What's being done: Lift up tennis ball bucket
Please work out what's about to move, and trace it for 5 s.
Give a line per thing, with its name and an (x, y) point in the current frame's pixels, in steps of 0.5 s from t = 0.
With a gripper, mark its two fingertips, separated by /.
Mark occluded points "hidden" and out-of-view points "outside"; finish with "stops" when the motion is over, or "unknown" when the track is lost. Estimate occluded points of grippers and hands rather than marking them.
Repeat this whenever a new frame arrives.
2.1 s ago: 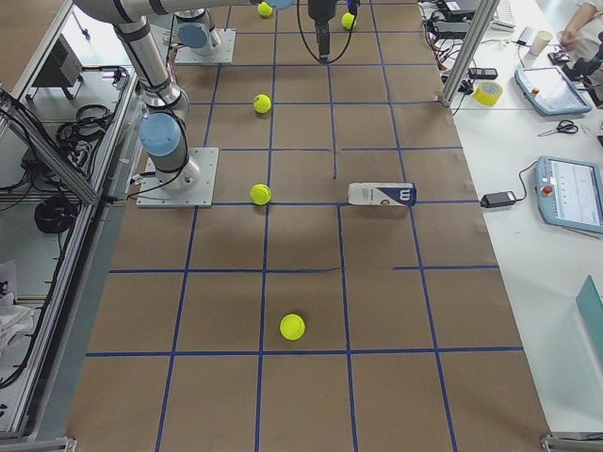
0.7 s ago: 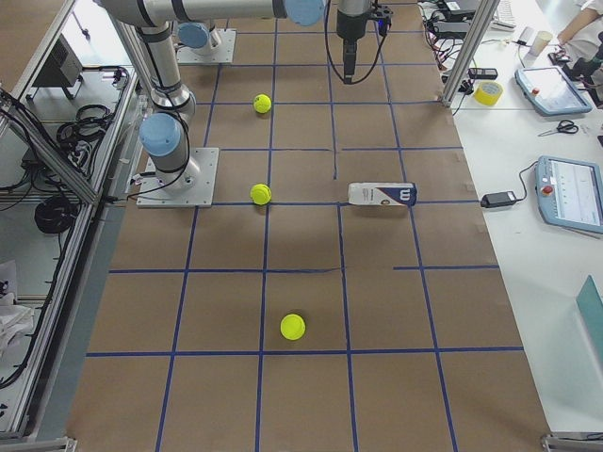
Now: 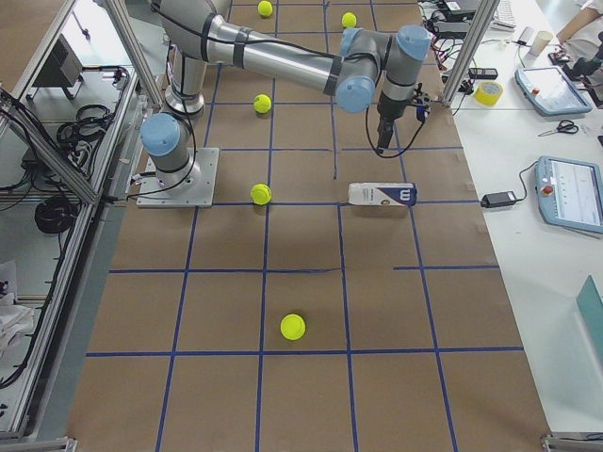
white and blue tennis ball can: (382, 194) (382, 194) (382, 194) (382, 194) (382, 194) (382, 194) (382, 194) (382, 186) (383, 178) (376, 158) (362, 128)
robot's right gripper: (381, 133)/(379, 153) (389, 167)/(388, 187) (389, 181)/(388, 201) (388, 179)/(388, 201) (386, 185)/(385, 207) (384, 188)/(384, 209) (383, 188)/(382, 209) (382, 190)/(383, 209) (383, 186)/(384, 202) (377, 147)/(383, 162) (355, 108)/(367, 120)

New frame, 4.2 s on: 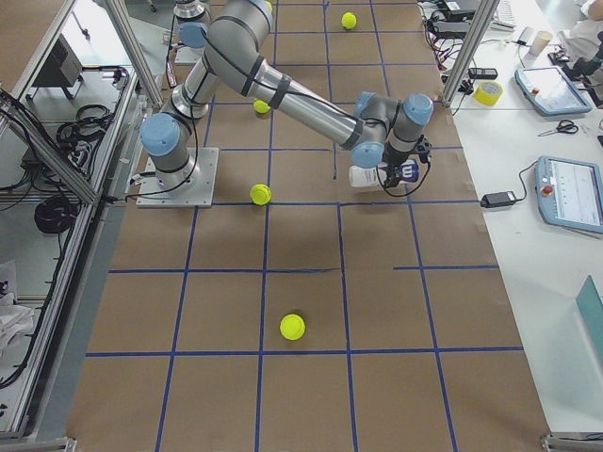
white and blue tennis ball can: (383, 174) (369, 143) (355, 112) (340, 81) (337, 81) (333, 82) (330, 82) (331, 82) (331, 81) (335, 81) (342, 80)
robot's right gripper: (382, 172)/(385, 188) (365, 126)/(374, 140) (347, 95)/(362, 104) (333, 77)/(351, 81) (327, 78)/(345, 77) (320, 78)/(337, 77) (319, 81)/(337, 80) (318, 81)/(337, 81) (317, 79)/(338, 80) (319, 68)/(341, 68) (328, 64)/(351, 69)

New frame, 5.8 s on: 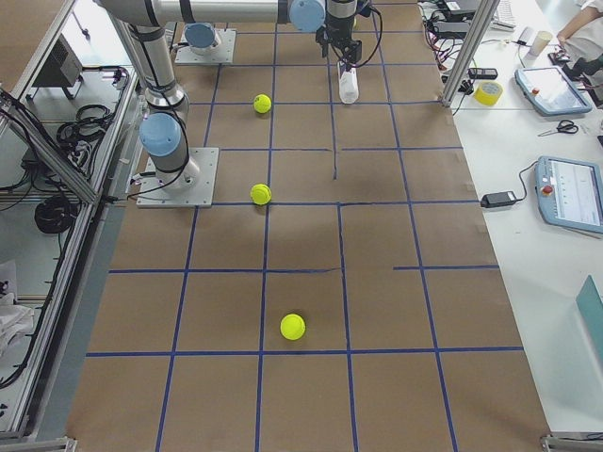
white and blue tennis ball can: (348, 80) (348, 80) (348, 80) (348, 80) (348, 80) (348, 80) (348, 79) (353, 69) (361, 52) (363, 47) (364, 48)
robot's left gripper: (335, 9)/(337, 14) (349, 30)/(352, 30) (352, 49)/(355, 48) (350, 58)/(354, 56) (347, 62)/(353, 58) (345, 65)/(352, 61) (348, 66)/(350, 65) (357, 54)/(357, 54) (369, 32)/(369, 32) (367, 35)/(367, 35) (372, 41)/(372, 41)
robot's right gripper: (326, 58)/(347, 71) (329, 56)/(342, 72) (319, 56)/(323, 73) (320, 54)/(322, 72) (321, 53)/(324, 72) (320, 54)/(324, 73) (325, 55)/(329, 73) stops

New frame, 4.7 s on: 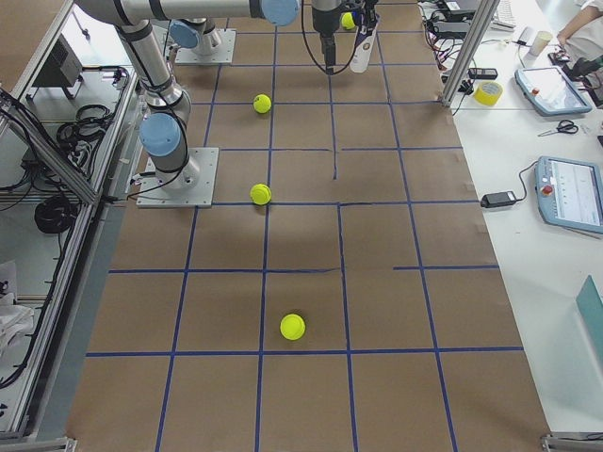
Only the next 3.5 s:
robot's left gripper: (369, 36)/(369, 36) (372, 43)/(372, 43) (368, 47)/(369, 49) (363, 33)/(368, 45) (362, 20)/(367, 32) outside/(360, 4) outside outside

